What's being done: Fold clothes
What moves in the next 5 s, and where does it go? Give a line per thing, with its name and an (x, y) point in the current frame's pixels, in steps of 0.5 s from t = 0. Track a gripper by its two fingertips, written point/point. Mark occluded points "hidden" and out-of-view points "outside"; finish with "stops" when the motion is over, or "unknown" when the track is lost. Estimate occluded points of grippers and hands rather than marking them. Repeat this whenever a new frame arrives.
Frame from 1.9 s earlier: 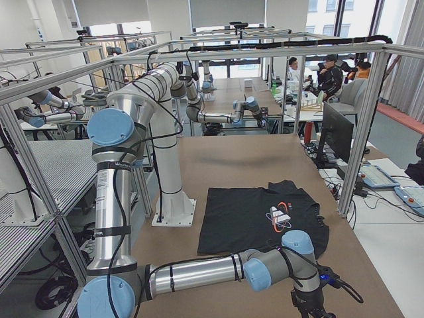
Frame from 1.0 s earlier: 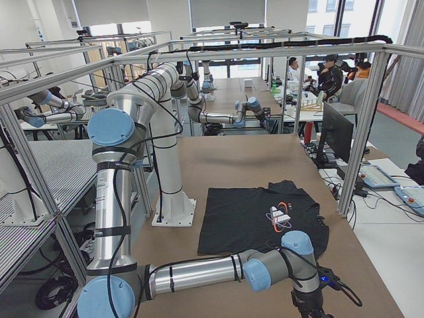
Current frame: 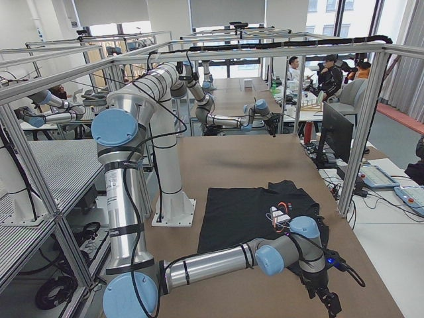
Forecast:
left gripper: (273, 137)/(276, 136) (280, 145)/(283, 144) (287, 152)/(290, 152) (292, 157)/(294, 157) (292, 158)/(295, 157) (293, 159)/(296, 157) (294, 159)/(296, 158) (294, 159)/(297, 158) (294, 159)/(297, 158) (295, 160)/(297, 159) (294, 163)/(296, 162)
right gripper: (331, 317)/(337, 314) (325, 305)/(330, 302) (318, 292)/(324, 290) (313, 283)/(318, 281) (309, 281)/(313, 279) (305, 278)/(309, 277) (303, 272)/(305, 270) (303, 256)/(305, 255) (303, 240)/(305, 239) (302, 227)/(304, 225) (300, 223)/(302, 221)

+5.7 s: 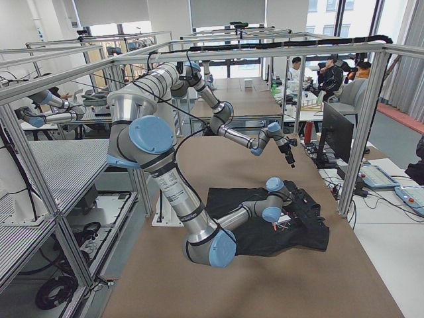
left gripper: (292, 168)/(295, 167) (289, 180)/(291, 178) (288, 181)/(291, 180) (288, 183)/(290, 182) (288, 184)/(290, 183) (291, 183)/(292, 182) (293, 182)/(294, 181) (290, 190)/(291, 189) (286, 198)/(288, 197) (287, 198)/(290, 196) (294, 195)/(297, 194)

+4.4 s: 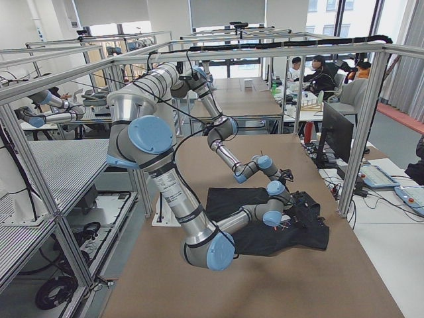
left gripper: (286, 198)/(289, 197) (293, 196)/(296, 195) (285, 186)/(289, 185) (275, 175)/(278, 173) (264, 171)/(267, 170) (254, 171)/(257, 170) (246, 174)/(250, 173) (246, 175)/(249, 174) (246, 176)/(249, 175) (241, 176)/(244, 174) (235, 175)/(238, 174)
right gripper: (295, 223)/(299, 221) (298, 224)/(302, 222) (296, 225)/(300, 223) (293, 225)/(296, 223) (265, 229)/(269, 227) (237, 240)/(241, 238) (214, 258)/(217, 255) (208, 256)/(210, 254) (201, 254)/(203, 253) (203, 249)/(205, 248) (206, 244)/(208, 242)

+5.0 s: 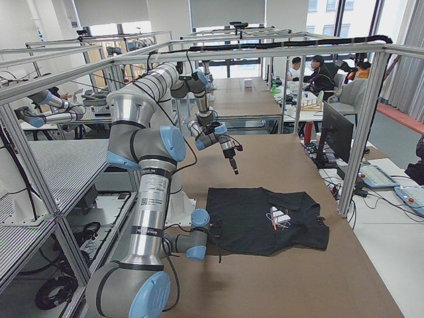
black printed T-shirt: (264, 221) (264, 221) (264, 221) (264, 221) (264, 221) (263, 220) (262, 219) (254, 218) (244, 217) (237, 216) (245, 217)
left gripper: (235, 175)/(238, 174) (224, 182)/(228, 180) (214, 188)/(218, 186) (213, 189)/(216, 188) (211, 189)/(213, 189) (211, 187)/(213, 186) (210, 185)/(212, 184) (210, 177)/(212, 177) (210, 169)/(212, 169) (212, 162)/(214, 162) (225, 163)/(227, 163)
right gripper: (206, 244)/(208, 242) (207, 243)/(209, 242) (207, 243)/(209, 242) (207, 243)/(209, 242) (207, 243)/(209, 242) (209, 240)/(211, 238) (211, 236)/(213, 235) (206, 227)/(208, 225) (200, 216)/(202, 215) (199, 208)/(201, 207) (221, 211)/(223, 210)

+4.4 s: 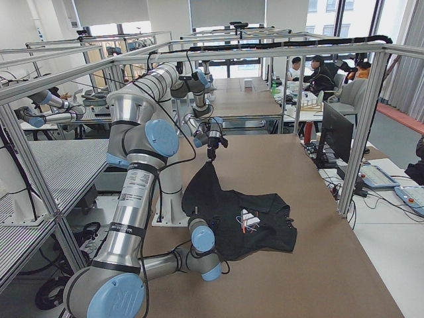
black printed T-shirt: (235, 216) (243, 216) (251, 217) (259, 217) (260, 217) (260, 218) (261, 219) (261, 220) (262, 222) stops
left gripper: (210, 162)/(211, 162) (223, 163)/(224, 163) (236, 163)/(237, 163) (248, 164)/(249, 164) (256, 168)/(258, 167) (263, 171)/(265, 171) (265, 173)/(267, 173) (268, 174)/(270, 173) (270, 173)/(273, 172) (273, 172)/(277, 171) (274, 171)/(278, 170)
right gripper: (195, 207)/(197, 207) (217, 210)/(219, 210) (238, 213)/(240, 213) (258, 216)/(260, 215) (269, 215)/(271, 214) (278, 215)/(280, 214) (279, 217)/(281, 216) (277, 223)/(280, 222) (273, 232)/(276, 230) (269, 241)/(273, 239) (261, 248)/(265, 246)

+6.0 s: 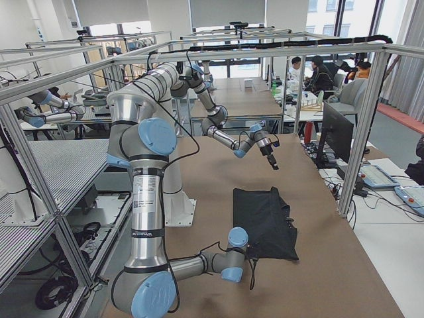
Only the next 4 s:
black printed T-shirt: (263, 224) (263, 224) (256, 223) (250, 223) (244, 222) (241, 222) (237, 222) stops
left gripper: (275, 170)/(279, 169) (276, 170)/(280, 169) (276, 170)/(280, 169) (276, 170)/(280, 168) (276, 169)/(280, 168) (274, 168)/(278, 167) (271, 167)/(275, 166) (262, 171)/(265, 170) (250, 176)/(253, 175)
right gripper: (238, 257)/(241, 255) (236, 256)/(238, 255) (226, 244)/(228, 243) (215, 233)/(217, 231) (206, 222)/(209, 220) (205, 213)/(208, 213) (204, 205)/(208, 205) (221, 212)/(225, 211) (243, 222)/(247, 220)

